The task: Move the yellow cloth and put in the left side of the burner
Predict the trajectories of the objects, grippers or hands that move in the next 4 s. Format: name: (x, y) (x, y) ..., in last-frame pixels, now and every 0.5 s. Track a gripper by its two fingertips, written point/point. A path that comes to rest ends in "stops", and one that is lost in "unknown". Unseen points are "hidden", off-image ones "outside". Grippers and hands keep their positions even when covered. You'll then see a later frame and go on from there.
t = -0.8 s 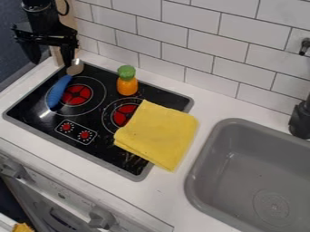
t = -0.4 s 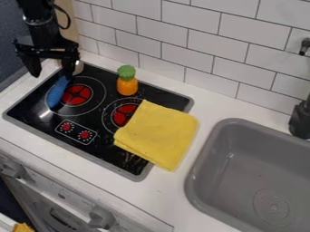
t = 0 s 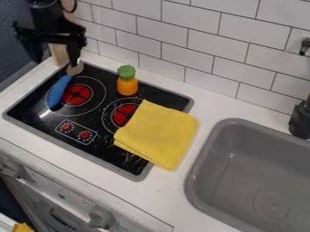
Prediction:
yellow cloth: (157, 134) (157, 134) (157, 134) (157, 134) (152, 131) (139, 125) (101, 114) (72, 107) (55, 105)
spoon with blue handle: (65, 84) (65, 84) (65, 84) (65, 84) (65, 84) (65, 84) (65, 84) hidden (52, 81)
black robot gripper: (38, 63)/(74, 66) (68, 83)/(101, 90) (97, 103)/(129, 114) (127, 123)/(156, 139) (125, 127)/(153, 141) (109, 125)/(137, 137) (71, 116)/(101, 124) (41, 113)/(72, 117) (23, 113)/(55, 115)

